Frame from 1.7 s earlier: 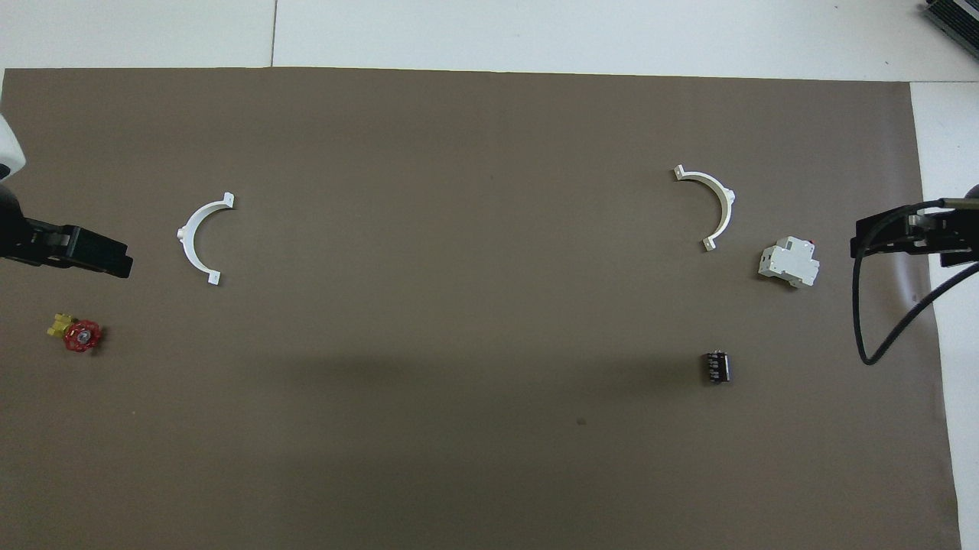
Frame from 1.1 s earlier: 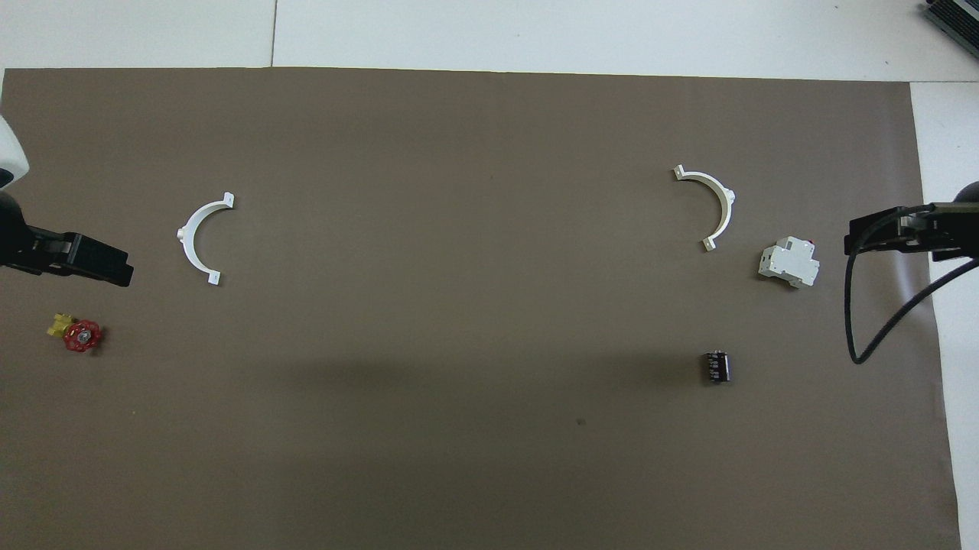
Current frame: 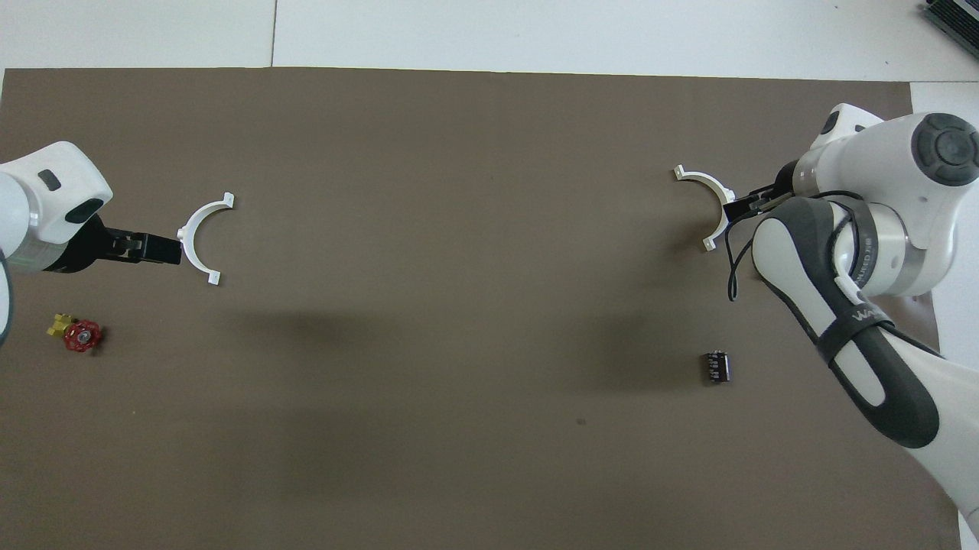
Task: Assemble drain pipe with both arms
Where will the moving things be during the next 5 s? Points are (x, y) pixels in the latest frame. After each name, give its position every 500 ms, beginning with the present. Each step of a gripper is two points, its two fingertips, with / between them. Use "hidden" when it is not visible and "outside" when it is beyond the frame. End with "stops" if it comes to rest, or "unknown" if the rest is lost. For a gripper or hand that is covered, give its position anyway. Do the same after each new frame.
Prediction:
white half-ring pipe clamp: (206, 238) (206, 238) (206, 238) (206, 238) (206, 238) (205, 237) (197, 233) (186, 225) (258, 230) (360, 249) (403, 270)
white half-ring pipe clamp: (705, 208) (705, 208) (705, 208) (705, 208) (680, 201) (624, 215) (556, 243) (492, 279) (499, 285) stops
robot's left gripper: (169, 256)/(100, 251) (181, 244)/(121, 241) (198, 244)/(144, 241) (205, 239)/(157, 237) (199, 231)/(157, 229) (193, 231)/(163, 229) (183, 230)/(171, 230) (157, 221)/(144, 220) (250, 223)/(237, 223) (339, 244)/(326, 244) (392, 268)/(380, 269)
robot's right gripper: (782, 188)/(731, 209) (758, 190)/(714, 212) (746, 189)/(713, 206) (729, 193)/(719, 198) (712, 185)/(701, 189) (626, 217)/(613, 218) (543, 255)/(530, 255) (517, 275)/(505, 276) (523, 282)/(512, 283) (528, 285)/(507, 286) (609, 241)/(550, 238)

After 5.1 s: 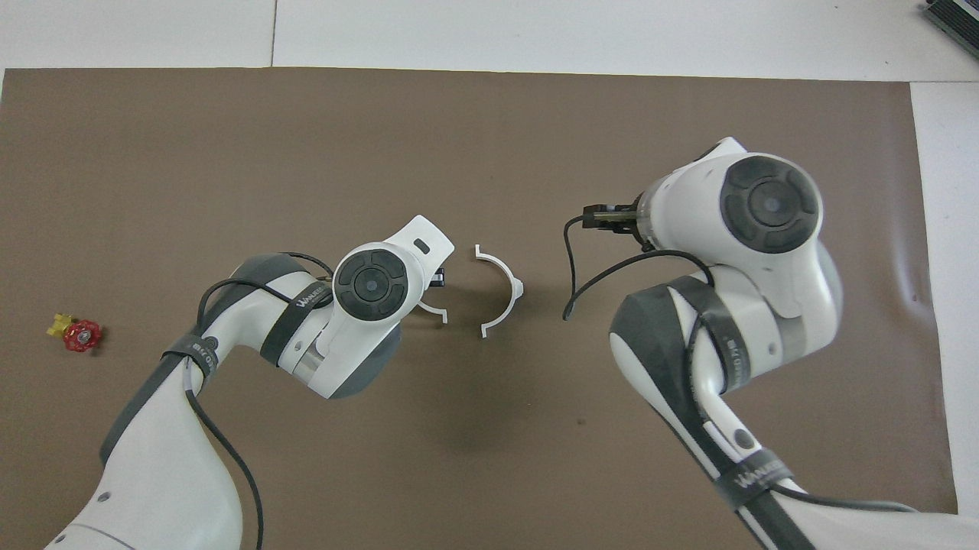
white half-ring pipe clamp: (425, 278) (439, 284) (452, 288) (456, 289) stops
robot's left gripper: (402, 273)/(390, 273) (424, 280)/(412, 281) (437, 284)/(426, 285) (439, 283)/(427, 283) (440, 284)/(428, 284) (444, 288)/(433, 288) (446, 289)/(434, 289) (446, 289)/(434, 290) (460, 288)/(419, 291) (449, 268)/(396, 274) (378, 280)/(318, 275)
robot's right gripper: (659, 226)/(596, 222) (813, 217)/(738, 208) (959, 251)/(873, 233) (955, 252)/(866, 237) (952, 254)/(863, 241) stops

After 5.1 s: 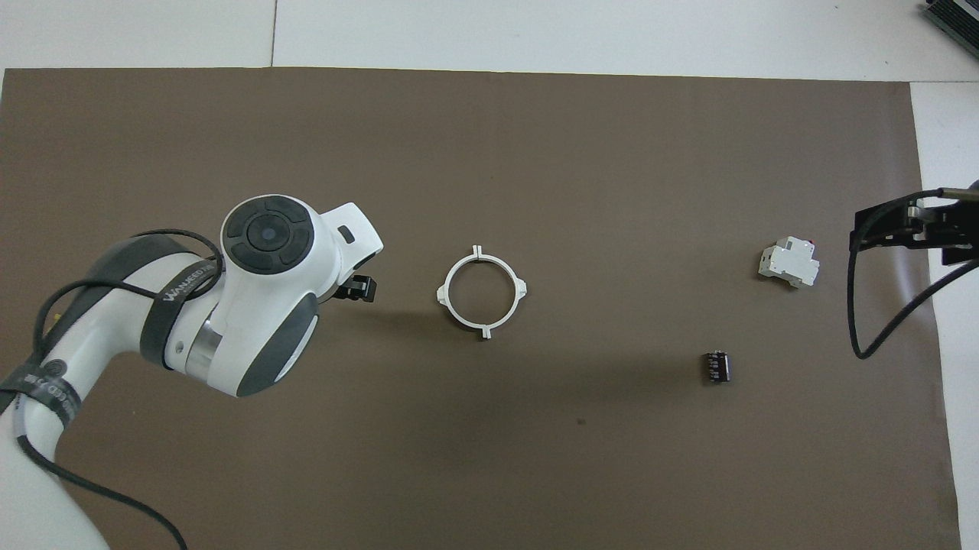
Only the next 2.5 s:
robot's left gripper: (357, 287)/(297, 278) (275, 302)/(213, 290) (187, 297)/(124, 289) (104, 257)/(24, 251) (53, 239)/outside (52, 242)/outside

